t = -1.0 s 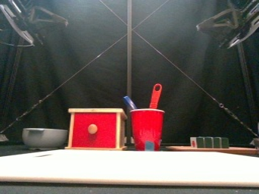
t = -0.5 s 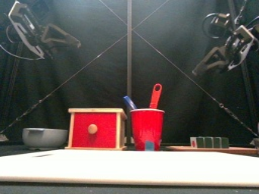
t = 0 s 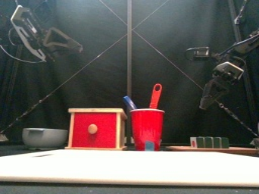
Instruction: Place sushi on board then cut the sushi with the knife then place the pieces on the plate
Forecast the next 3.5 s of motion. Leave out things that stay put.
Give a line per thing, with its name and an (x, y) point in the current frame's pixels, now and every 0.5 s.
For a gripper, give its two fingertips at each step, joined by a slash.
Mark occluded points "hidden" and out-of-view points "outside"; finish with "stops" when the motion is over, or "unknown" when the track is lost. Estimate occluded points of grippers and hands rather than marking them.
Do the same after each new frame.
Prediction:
green toy sushi roll: (210, 143) (210, 143) (210, 143) (208, 141) (206, 139) (204, 125) (201, 112) (184, 115)
robot's left gripper: (73, 48)/(72, 48) (72, 51)/(72, 51) (72, 54)/(71, 54) (72, 55)/(72, 55) (71, 56)/(71, 56) (68, 60)/(68, 60) (67, 63)/(67, 63) (67, 64)/(67, 64)
robot's right gripper: (201, 106)/(199, 107) (202, 123)/(198, 121) (207, 138)/(200, 136) (210, 146)/(203, 144) (204, 138)/(201, 140) (201, 118)/(203, 128) (193, 103)/(202, 118) (169, 103)/(187, 118)

